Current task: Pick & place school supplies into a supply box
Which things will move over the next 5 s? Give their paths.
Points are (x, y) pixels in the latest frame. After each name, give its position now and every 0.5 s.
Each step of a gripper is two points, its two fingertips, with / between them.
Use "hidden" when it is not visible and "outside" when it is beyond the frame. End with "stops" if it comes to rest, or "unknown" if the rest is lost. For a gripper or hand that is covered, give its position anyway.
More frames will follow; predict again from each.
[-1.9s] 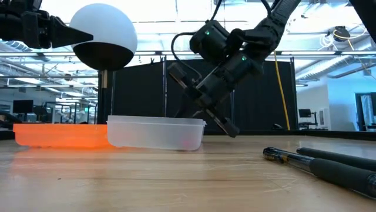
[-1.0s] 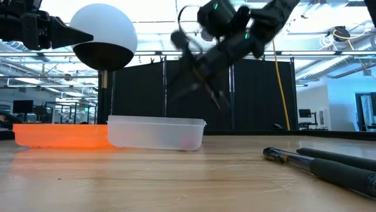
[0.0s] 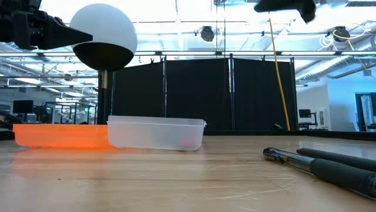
robot's left gripper: (92, 36)/(92, 36) (82, 33)/(80, 33) (83, 33)/(81, 33) (83, 49)/(81, 48) (93, 48)/(90, 47) outside (291, 53)/(287, 57) (266, 60)/(263, 65) outside (55, 12)/(54, 12) (40, 16)/(40, 15)
robot's right gripper: (254, 4)/(254, 4) (287, 22)/(287, 22) (301, 10)/(301, 10) (306, 24)/(306, 24) (303, 27)/(303, 27) (301, 27)/(301, 27) (297, 43)/(297, 43) (297, 40)/(297, 40) (298, 39)/(298, 39) (296, 29)/(296, 29) (287, 37)/(287, 37)

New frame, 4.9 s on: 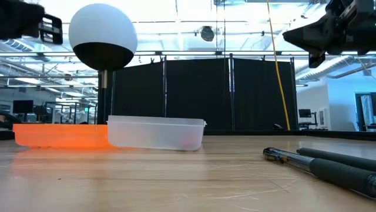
black marker: (341, 159) (341, 159) (341, 159) (341, 159) (341, 159) (341, 159) (351, 158) (354, 158) (280, 94) (204, 98) hidden
robot's left gripper: (42, 8)/(41, 8) (59, 39)/(58, 38) (73, 44)/(70, 43) (73, 43)/(70, 41) (73, 45)/(70, 43) (73, 45)/(70, 43) (73, 43)/(71, 42) (71, 44)/(68, 43) stops
robot's right gripper: (287, 40)/(287, 40) (285, 20)/(285, 20) (250, 2)/(250, 2) outside (292, 79)/(296, 81) (344, 134)/outside outside outside (287, 118)/(290, 119) (175, 64)/(177, 66) (163, 124)/(165, 125)

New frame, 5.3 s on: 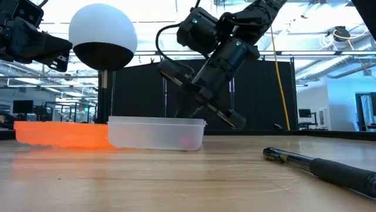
gel pen with black grip: (324, 169) (324, 169) (324, 169) (324, 169) (324, 169) (324, 169) (330, 172) (335, 169) (300, 118) (222, 73) (187, 102)
robot's right gripper: (169, 134)/(172, 136) (164, 105)/(177, 116) (193, 53)/(205, 65) (188, 12)/(189, 13) (290, 40)/(290, 40) (267, 109)/(304, 119) (311, 210)/outside outside (330, 177)/(333, 178) (213, 58)/(215, 60) (172, 106)/(174, 108)

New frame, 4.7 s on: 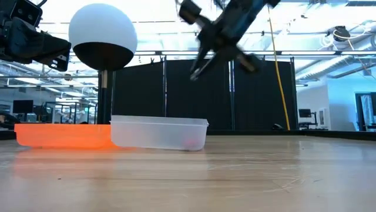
gel pen with black grip: (196, 75) (181, 120) hidden hidden hidden hidden hidden hidden hidden hidden hidden
robot's left gripper: (68, 48)/(65, 46) (69, 48)/(66, 47) (68, 48)/(65, 46) (69, 43)/(66, 41) (71, 25)/(68, 24) (74, 12)/(74, 12) (76, 17)/(76, 17) (78, 41)/(78, 41) (74, 41)/(74, 41) (76, 40)/(75, 39) (77, 41)/(74, 40)
robot's right gripper: (193, 73)/(195, 74) (174, 123)/(176, 124) (172, 128)/(182, 135) (169, 81)/(176, 88) (181, 12)/(181, 12) outside (264, 31)/(264, 31) (281, 37)/(281, 37) (281, 46)/(281, 46) (290, 34)/(290, 34) (290, 35)/(290, 35)

